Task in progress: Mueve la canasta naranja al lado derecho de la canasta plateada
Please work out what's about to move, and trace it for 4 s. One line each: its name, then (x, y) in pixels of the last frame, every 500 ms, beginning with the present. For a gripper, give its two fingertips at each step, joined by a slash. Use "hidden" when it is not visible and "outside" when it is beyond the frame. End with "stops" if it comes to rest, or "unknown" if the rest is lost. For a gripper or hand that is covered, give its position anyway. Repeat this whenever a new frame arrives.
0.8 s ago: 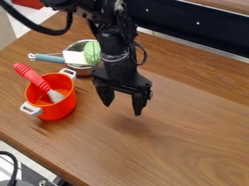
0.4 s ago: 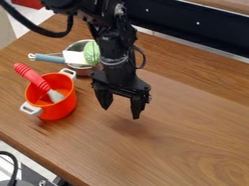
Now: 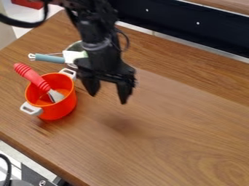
orange pot with white handles: (51, 96) (51, 96) (52, 97) (54, 98) (58, 101) (80, 102) (129, 89) (137, 82) (145, 75)
red-handled utensil: (39, 82) (39, 82) (39, 82) (39, 83) (39, 88) (59, 89) (109, 75) (117, 70) (125, 64)
black robot gripper: (93, 96)/(123, 104) (69, 94)/(100, 99) (64, 98)/(92, 102) (65, 103)/(88, 108) (75, 108)/(85, 112) (99, 110)/(109, 113) (148, 98)/(157, 100) (154, 89)/(165, 92) (161, 80)/(172, 83)

